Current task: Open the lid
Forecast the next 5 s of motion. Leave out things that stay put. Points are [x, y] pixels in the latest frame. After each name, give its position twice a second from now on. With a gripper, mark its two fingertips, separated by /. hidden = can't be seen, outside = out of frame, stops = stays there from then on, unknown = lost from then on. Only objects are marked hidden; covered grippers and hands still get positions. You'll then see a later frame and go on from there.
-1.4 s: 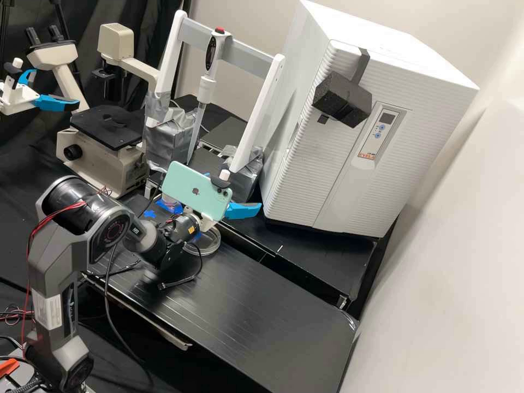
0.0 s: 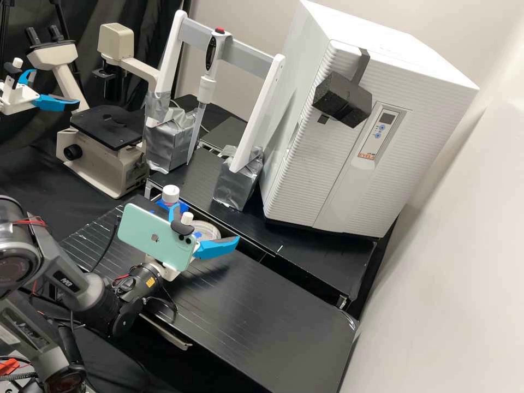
clear petri dish lid: [201, 235] [201, 235] [201, 235] [201, 235] [201, 233] [201, 230] [213, 237] [246, 262] [251, 264] stops
robot's right gripper: [242, 242]/[200, 216] [242, 249]/[201, 223] [235, 246]/[206, 227] [236, 246]/[206, 227] [235, 245]/[206, 227] [233, 239]/[203, 221] [246, 251]/[217, 229] [277, 283]/[252, 255] [284, 285]/[259, 258] [287, 291]/[251, 254] [290, 272]/[253, 233]

